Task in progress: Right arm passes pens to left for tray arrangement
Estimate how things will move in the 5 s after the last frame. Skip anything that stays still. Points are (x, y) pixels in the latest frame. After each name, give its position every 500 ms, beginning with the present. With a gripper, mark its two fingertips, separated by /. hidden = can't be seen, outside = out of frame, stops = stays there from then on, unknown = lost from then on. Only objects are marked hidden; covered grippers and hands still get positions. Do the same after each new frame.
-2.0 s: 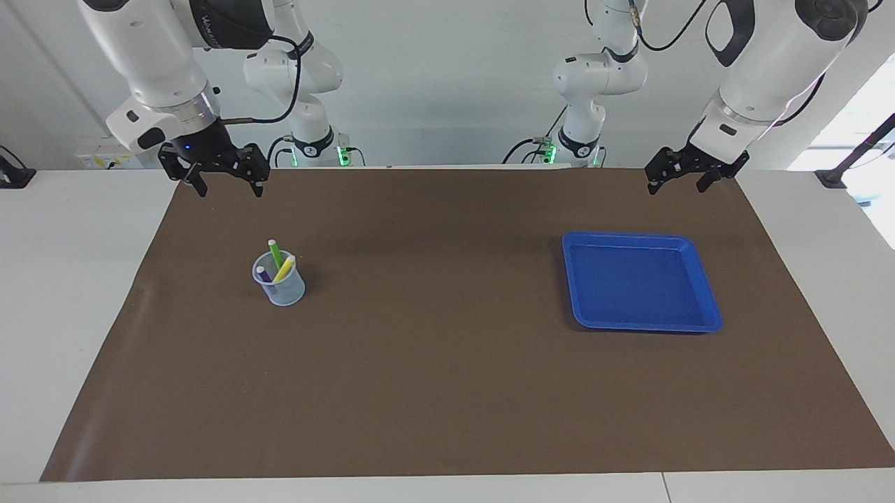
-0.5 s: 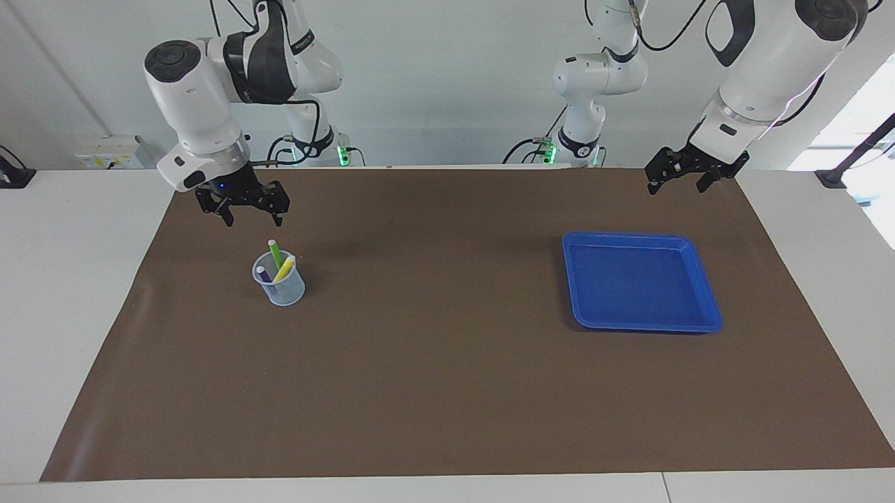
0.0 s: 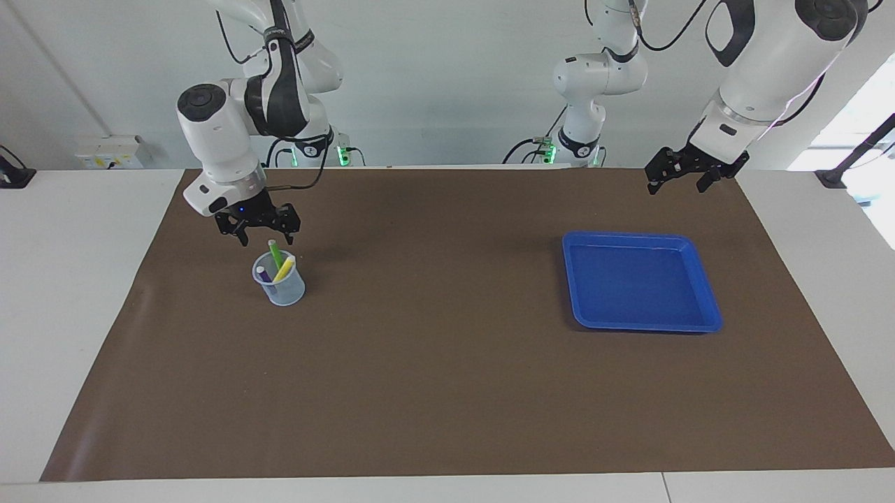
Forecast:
green pen: (280, 265) (280, 265) (279, 265) (275, 255) (269, 231) (301, 215) (398, 185) (478, 154) (513, 139) (530, 142) (556, 150)
robot's left gripper: (655, 190)/(700, 188) (655, 190)/(700, 188) (655, 190)/(700, 188) (655, 190)/(700, 188) (655, 190)/(700, 188) (656, 190)/(701, 187) (657, 187)/(689, 186) (622, 181)/(627, 176) (615, 177)/(601, 166) (609, 174)/(591, 159) (591, 173)/(576, 155)
robot's right gripper: (248, 243)/(290, 242) (251, 250)/(291, 248) (266, 252)/(281, 252) (267, 251)/(275, 251) (257, 218)/(265, 217) (291, 196)/(299, 194) (383, 171)/(389, 166) (461, 144)/(467, 137) (495, 129)/(500, 122) (521, 140)/(526, 134) (539, 143)/(544, 136)

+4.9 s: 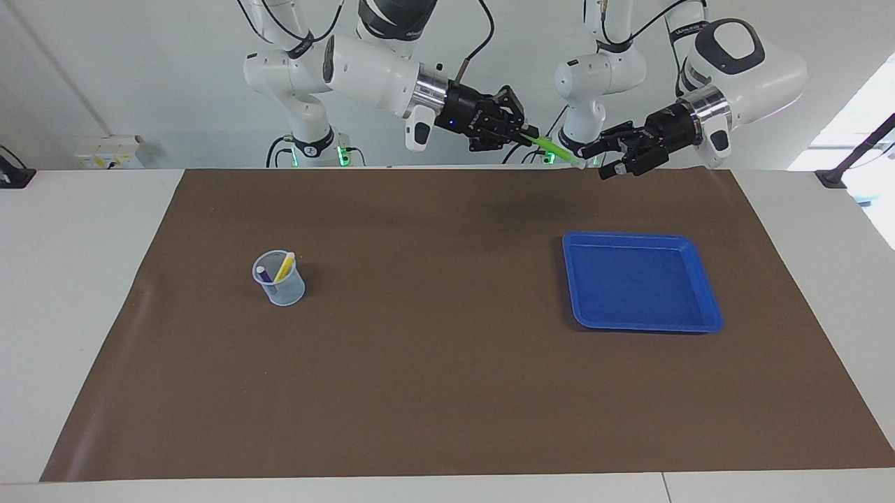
green pen: (554, 149) (562, 150) (561, 149) (562, 149) (560, 148) (571, 155) (578, 169) (591, 204) (610, 260) (613, 271) (609, 272)
robot's left gripper: (594, 174)/(579, 155) (581, 171)/(569, 155) (571, 166)/(567, 160) (573, 163)/(570, 159) (573, 162)/(571, 158) (582, 165)/(579, 161) (591, 188)/(590, 185) (605, 240)/(609, 237) (615, 273)/(622, 270) (614, 283)/(621, 282) (609, 284)/(615, 283)
robot's right gripper: (537, 142)/(543, 135) (545, 143)/(550, 137) (545, 143)/(550, 137) (545, 144)/(550, 138) (545, 144)/(551, 137) (517, 158)/(544, 127) (441, 193)/(475, 166) (351, 222)/(391, 206) (270, 235)/(316, 230) (221, 229)/(271, 228) (221, 251)/(268, 252)

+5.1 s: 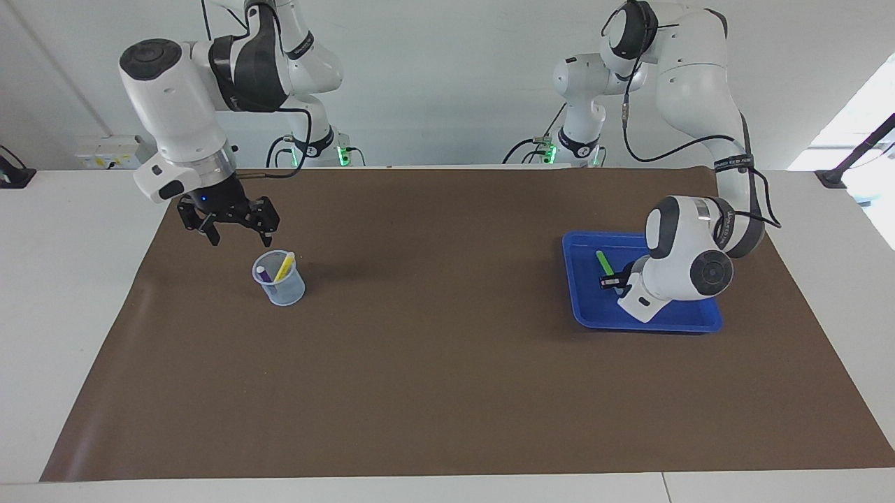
purple pen: (271, 284) (271, 284) (271, 284) (271, 284) (269, 263) (296, 223) (379, 203) (469, 181) (526, 161) (552, 158) (554, 159)
robot's left gripper: (609, 284)/(615, 283) (600, 286)/(625, 282) (601, 285)/(626, 281) (613, 261)/(645, 256) (626, 207)/(657, 199) (633, 178)/(645, 171) (617, 175)/(613, 164) (586, 180)/(576, 165) (558, 179)/(546, 161) stops
robot's right gripper: (223, 254)/(269, 256) (242, 271)/(281, 272) (242, 275)/(277, 277) (256, 278)/(264, 278) (250, 258)/(258, 259) (279, 208)/(287, 207) (378, 192)/(384, 192) (459, 161)/(463, 163) (511, 150)/(515, 153) (535, 150)/(539, 153) (536, 149)/(540, 152)

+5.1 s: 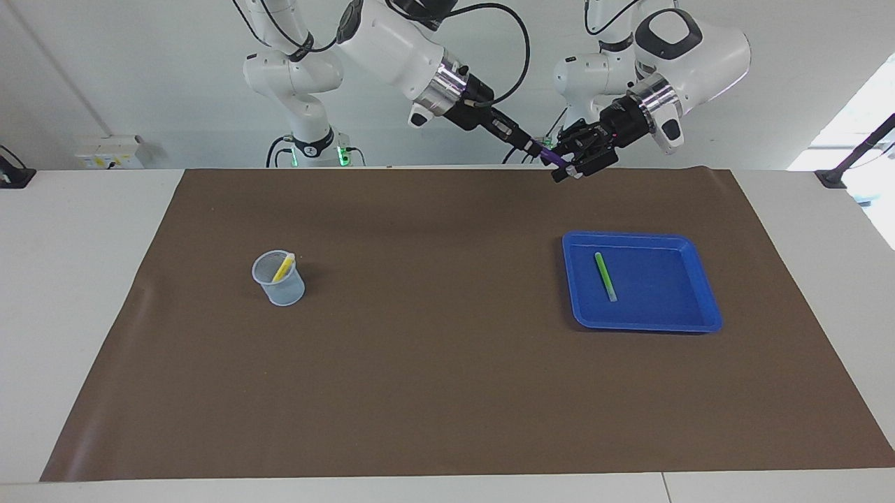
purple pen: (554, 159) (555, 159) (556, 159) (561, 159) (577, 177) (601, 208) (646, 257) (647, 271) (647, 273) (653, 281) (667, 280)
robot's left gripper: (557, 177)/(546, 162) (554, 173)/(550, 168) (555, 172)/(552, 168) (560, 173)/(557, 169) (579, 188)/(576, 184) (611, 229)/(613, 225) (643, 268)/(650, 266) (645, 282)/(652, 281) (643, 284)/(654, 282) (637, 284)/(662, 281) (638, 284)/(664, 281)
robot's right gripper: (536, 149)/(540, 152) (536, 149)/(540, 152) (537, 148)/(541, 151) (524, 150)/(540, 159) (482, 170)/(512, 180) (390, 206)/(429, 214) (312, 229)/(355, 234) (273, 245)/(315, 249) (271, 257)/(309, 257) (274, 260)/(292, 260) (280, 263)/(289, 263)

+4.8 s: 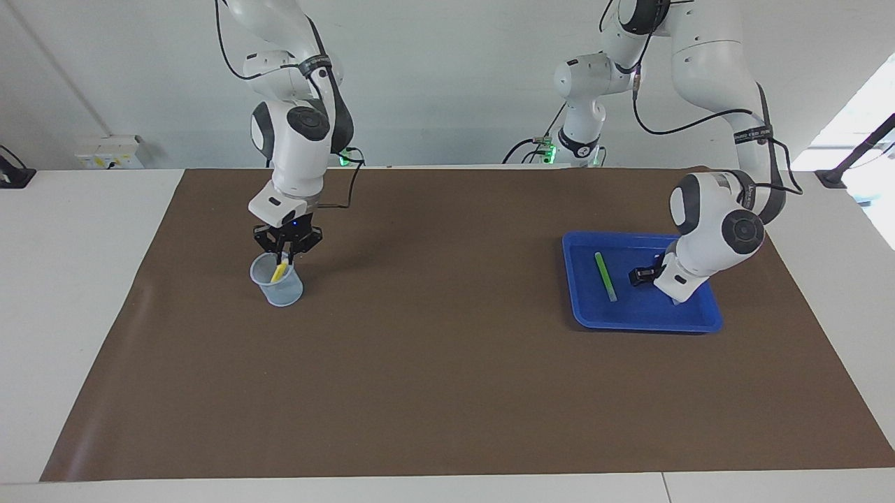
yellow pen: (277, 275) (270, 271) (287, 257) (345, 225) (395, 206) (463, 189) (519, 181) (533, 180) (535, 179) (550, 184) (589, 209)
robot's left gripper: (637, 284)/(663, 281) (638, 285)/(664, 281) (635, 273)/(661, 268) (633, 219)/(649, 208) (610, 202)/(607, 183) (572, 190)/(560, 166) (541, 184)/(528, 161) (537, 188)/(527, 170) (536, 185)/(533, 180) (545, 189)/(542, 184) (602, 215)/(601, 211)
robot's right gripper: (279, 263)/(289, 263) (275, 261)/(284, 261) (260, 218)/(270, 219) (314, 204)/(323, 203) (399, 185)/(405, 185) (468, 165)/(471, 167) (507, 167)/(510, 171) (511, 166)/(515, 169) (514, 164)/(517, 167) (490, 171)/(506, 182) (378, 205)/(413, 211)

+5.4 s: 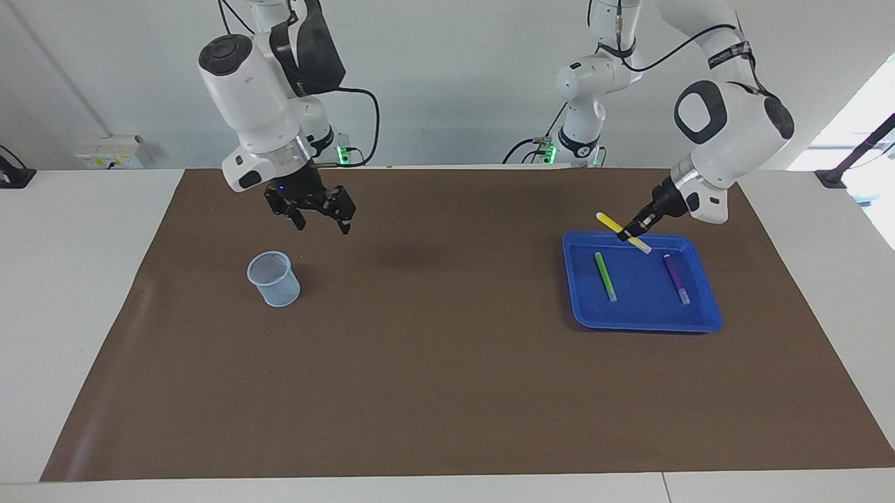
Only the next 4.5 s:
yellow pen: (624, 232) (647, 265) (647, 277) stops
robot's left gripper: (627, 244)/(630, 240) (646, 273)/(652, 271) (647, 282)/(653, 281) (640, 284)/(657, 281) (634, 284)/(668, 278) (655, 259)/(691, 250) (662, 194)/(702, 181) (657, 180)/(697, 169) (654, 174)/(695, 164) (652, 183)/(693, 174)
robot's right gripper: (293, 229)/(335, 232) (204, 236)/(252, 239) (177, 212)/(229, 216) (171, 208)/(222, 213) (171, 197)/(221, 202) (181, 188)/(231, 192) (189, 187)/(239, 191) (193, 188)/(243, 193) stops

